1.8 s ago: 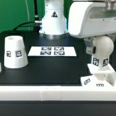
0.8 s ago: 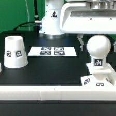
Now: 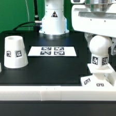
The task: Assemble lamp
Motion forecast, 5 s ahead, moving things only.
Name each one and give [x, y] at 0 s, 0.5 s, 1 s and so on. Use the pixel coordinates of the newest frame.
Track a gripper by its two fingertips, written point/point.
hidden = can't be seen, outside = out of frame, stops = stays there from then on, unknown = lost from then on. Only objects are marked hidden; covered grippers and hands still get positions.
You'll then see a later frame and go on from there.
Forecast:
robot gripper: [91, 47]/[111, 54] [90, 47]/[112, 55] [86, 49]/[115, 52] [85, 52]/[115, 49] [89, 53]/[113, 47] [91, 54]/[109, 45] [97, 55]/[102, 44] [105, 54]/[98, 44] [106, 55]/[94, 45] [102, 55]/[93, 45] [98, 54]/[99, 45]

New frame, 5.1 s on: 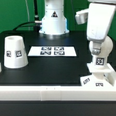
white round lamp bulb: [101, 51] [99, 50] [95, 49] [93, 49] stops
white square lamp base: [97, 79] [93, 78] [90, 77] [90, 77] stops
robot gripper: [97, 54]/[100, 45] [91, 53]/[104, 44] [85, 48]/[104, 41] [71, 41]/[89, 35] [62, 39]/[80, 33] [44, 37]/[61, 31] [25, 35]/[43, 29] [22, 37]/[40, 31] [18, 39]/[35, 34] [15, 42]/[30, 37] [20, 41]/[26, 39]

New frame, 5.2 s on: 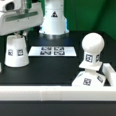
white round lamp bulb: [93, 49] [93, 49] [93, 49] [93, 49] [93, 49] [93, 49] [93, 49] [93, 49] [90, 48] [88, 47] [88, 47]
white square lamp base: [90, 77] [90, 77] [90, 77] [90, 77] [90, 77] [90, 77] [90, 77] [90, 77] [87, 76] [85, 75] [85, 75]
white conical lamp shade: [16, 52] [16, 51] [40, 43] [50, 33] [61, 23] [77, 11] [91, 18] [93, 35] [90, 44] [88, 51] [88, 51]
robot gripper: [22, 41]/[25, 40] [22, 41]/[25, 40] [46, 32]/[48, 31] [58, 20]/[60, 19] [69, 9]/[72, 8] [87, 1]/[90, 0] [103, 2]/[105, 1] [104, 18]/[107, 17] [100, 29]/[104, 27] [93, 30]/[104, 25] [86, 22]/[107, 16]

